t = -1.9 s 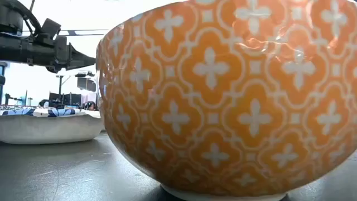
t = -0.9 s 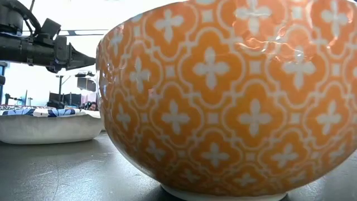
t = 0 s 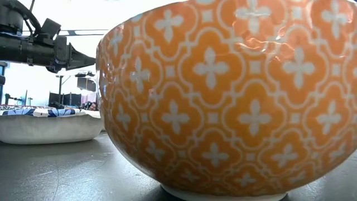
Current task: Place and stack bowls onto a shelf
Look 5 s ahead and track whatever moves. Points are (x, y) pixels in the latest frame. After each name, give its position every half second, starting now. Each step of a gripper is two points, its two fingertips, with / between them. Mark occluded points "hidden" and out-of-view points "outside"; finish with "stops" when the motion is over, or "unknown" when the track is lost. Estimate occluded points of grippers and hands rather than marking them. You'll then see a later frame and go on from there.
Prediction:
robot gripper: (98, 60)/(96, 62) (98, 60)/(96, 62) (98, 60)/(96, 62) (98, 60)/(96, 62) (98, 60)/(96, 62) (98, 60)/(96, 62) (98, 60)/(96, 62) (98, 59)/(95, 63) (98, 55)/(94, 61) (97, 50)/(94, 57) (96, 44)/(93, 52)

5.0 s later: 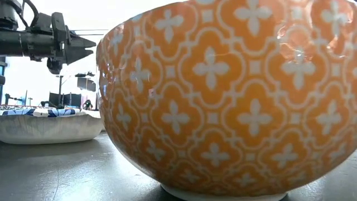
robot gripper: (96, 44)/(93, 52) (97, 58)/(92, 63) (98, 71)/(91, 74) (99, 86)/(90, 87) (99, 101)/(89, 103) (100, 117)/(87, 118) (103, 118)/(91, 120) (108, 111)/(97, 112) (113, 104)/(104, 105) (132, 79)/(123, 82) (148, 63)/(141, 66)

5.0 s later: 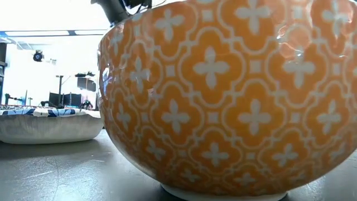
robot gripper: (148, 63)/(141, 66) (166, 56)/(159, 59) (167, 55)/(160, 59) (168, 55)/(161, 58) (171, 53)/(164, 57) (184, 47)/(178, 50) (197, 40)/(191, 44) (206, 35)/(199, 39) (209, 32)/(203, 36) (215, 30)/(208, 33) (220, 28)/(213, 31)

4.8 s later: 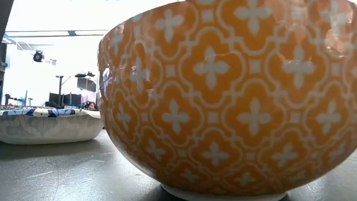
robot gripper: (219, 28)/(212, 31) (221, 28)/(214, 31) (222, 28)/(214, 31) (218, 28)/(208, 32) (202, 30)/(192, 33) (181, 32)/(171, 35) (166, 34)/(156, 37) (160, 37)/(150, 40) (154, 42)/(144, 45) (148, 47)/(138, 50) (142, 51)/(132, 53)

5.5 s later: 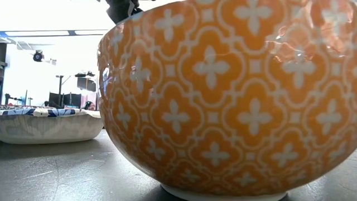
robot gripper: (136, 51)/(126, 54) (131, 43)/(122, 44) (126, 35)/(117, 34) (121, 30)/(113, 28) (117, 27)/(109, 24) (111, 29)/(102, 26) (108, 25)/(99, 22) (107, 22)/(99, 18) (115, 18)/(109, 16) (122, 15)/(119, 14) (131, 13)/(130, 13)

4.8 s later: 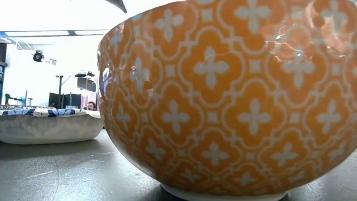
robot gripper: (127, 13)/(125, 12) (138, 13)/(137, 13) (144, 15)/(142, 17) (146, 16)/(143, 17) (147, 16)/(144, 17) (147, 16)/(144, 17) (148, 16)/(145, 18) (149, 18)/(145, 20) (148, 23)/(143, 24) (139, 36)/(133, 37) (142, 40)/(136, 41)

